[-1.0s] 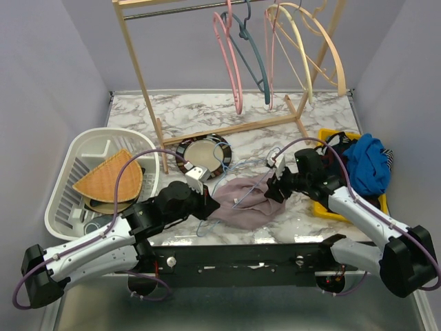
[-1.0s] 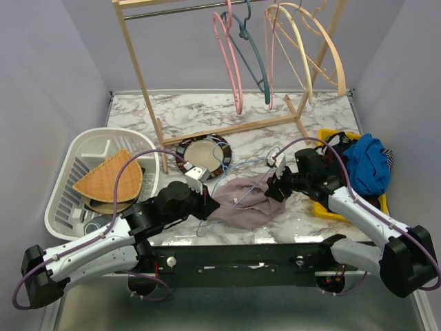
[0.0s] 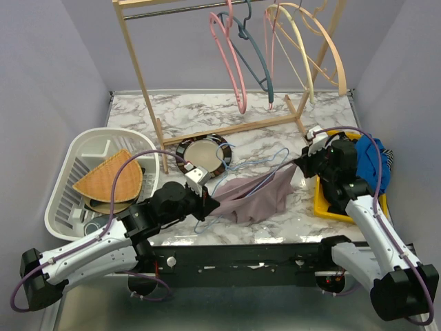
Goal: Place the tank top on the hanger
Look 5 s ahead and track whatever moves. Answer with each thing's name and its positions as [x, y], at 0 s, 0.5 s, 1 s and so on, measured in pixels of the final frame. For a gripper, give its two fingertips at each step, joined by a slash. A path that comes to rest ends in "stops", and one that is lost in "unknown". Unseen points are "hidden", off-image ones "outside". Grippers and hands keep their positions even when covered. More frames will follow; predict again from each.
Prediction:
mauve tank top: [254, 197] [258, 195] [258, 196] [252, 198] [237, 181] [216, 154] [201, 130] [195, 116] [192, 111] [190, 113] [189, 117]
light blue wire hanger: [238, 181] [244, 179] [246, 181] [239, 183] [213, 159] [186, 119] [173, 84] [164, 64] [159, 59] [157, 63] [156, 70]
robot's left gripper: [220, 203]/[220, 203] [224, 199]/[224, 199] [227, 198]/[227, 198] [224, 201]/[224, 201] [199, 193]/[199, 193] [177, 147]/[177, 147] [171, 108]/[171, 108] [168, 87]/[168, 87] [164, 80]/[164, 80] [154, 84]/[170, 78] [133, 95]/[160, 89]
robot's right gripper: [297, 159]/[297, 159] [305, 150]/[305, 150] [299, 159]/[299, 159] [288, 181]/[300, 161] [294, 171]/[311, 155] [297, 168]/[315, 154] [298, 168]/[316, 154] [298, 168]/[317, 154] [298, 168]/[317, 154] [298, 168]/[317, 154] [301, 166]/[321, 153]

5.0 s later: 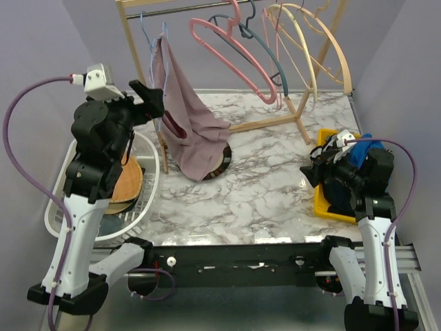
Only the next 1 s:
robot's left gripper: [133, 96]/[160, 89] [149, 156]/[172, 162] [165, 161]/[185, 168]
robot's right gripper: [301, 166]/[321, 153] [317, 153]/[342, 145] [333, 146]/[363, 143]

